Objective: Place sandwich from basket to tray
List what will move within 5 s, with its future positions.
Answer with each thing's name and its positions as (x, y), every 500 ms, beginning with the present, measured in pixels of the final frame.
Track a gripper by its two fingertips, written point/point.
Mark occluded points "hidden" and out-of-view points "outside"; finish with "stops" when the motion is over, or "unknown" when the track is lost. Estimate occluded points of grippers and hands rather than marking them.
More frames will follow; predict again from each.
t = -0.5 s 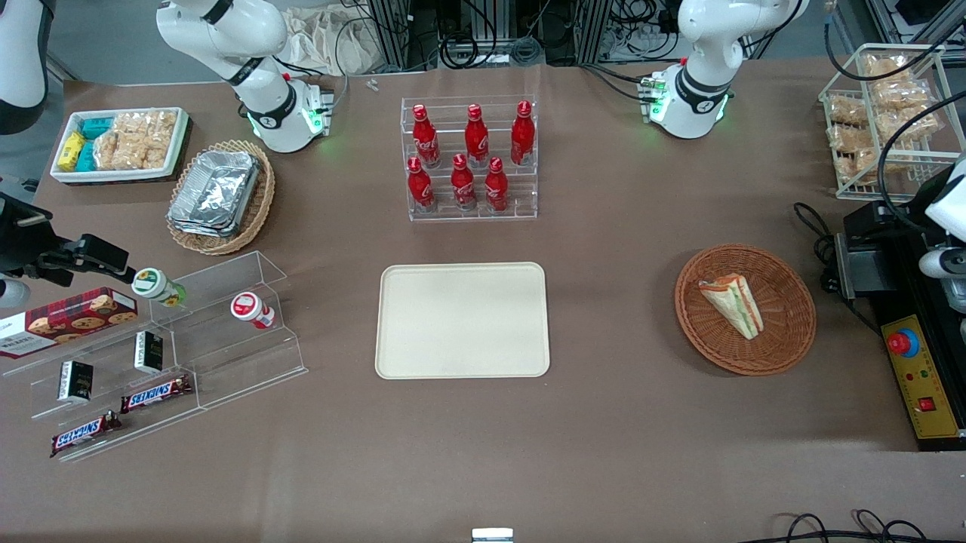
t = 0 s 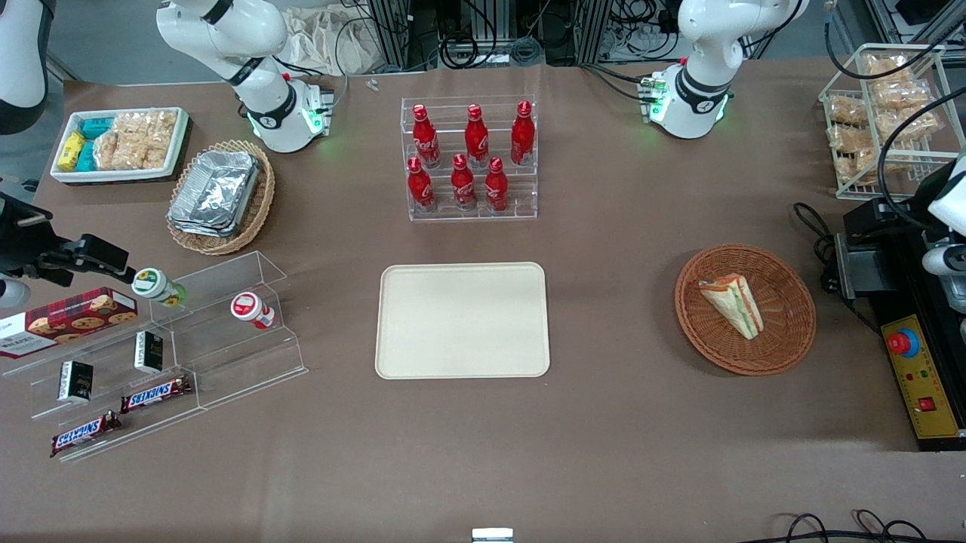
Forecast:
wrapped triangular sandwich: (734, 303) (734, 303) (734, 303) (734, 303) (734, 303) (737, 302) (747, 299) (771, 284) (801, 264) hidden hidden
gripper: (848, 240)/(919, 238) (828, 242)/(893, 241) (777, 276)/(832, 274) (741, 299)/(787, 294) (733, 307)/(774, 298) (722, 308)/(759, 298) (729, 306)/(746, 301) (787, 288)/(795, 285) (783, 265)/(792, 263) (646, 259)/(655, 259) (554, 284)/(562, 285)

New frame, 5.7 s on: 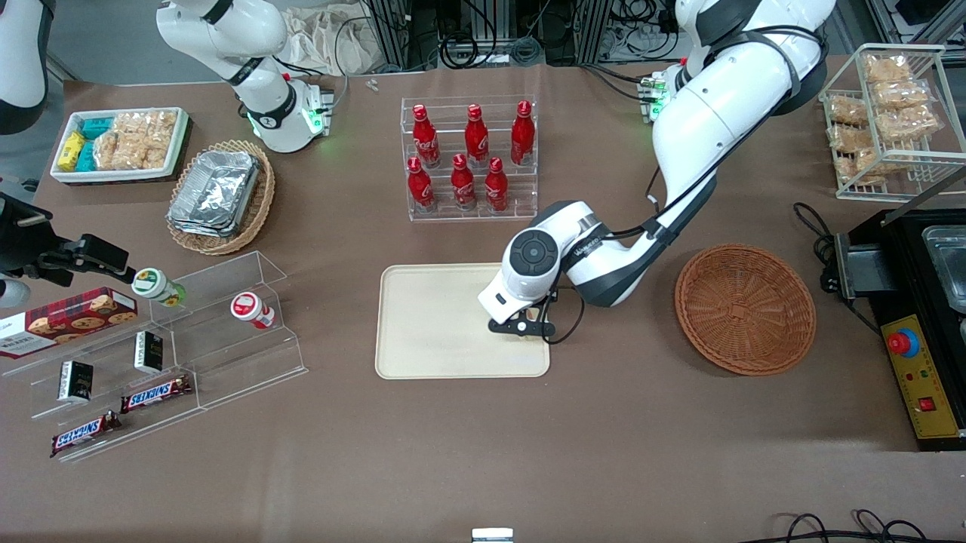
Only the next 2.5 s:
gripper: (516, 303)/(527, 304) (523, 301)/(564, 300) (642, 283)/(693, 280) (716, 267)/(772, 256) (751, 269)/(808, 256) (781, 264)/(840, 254)

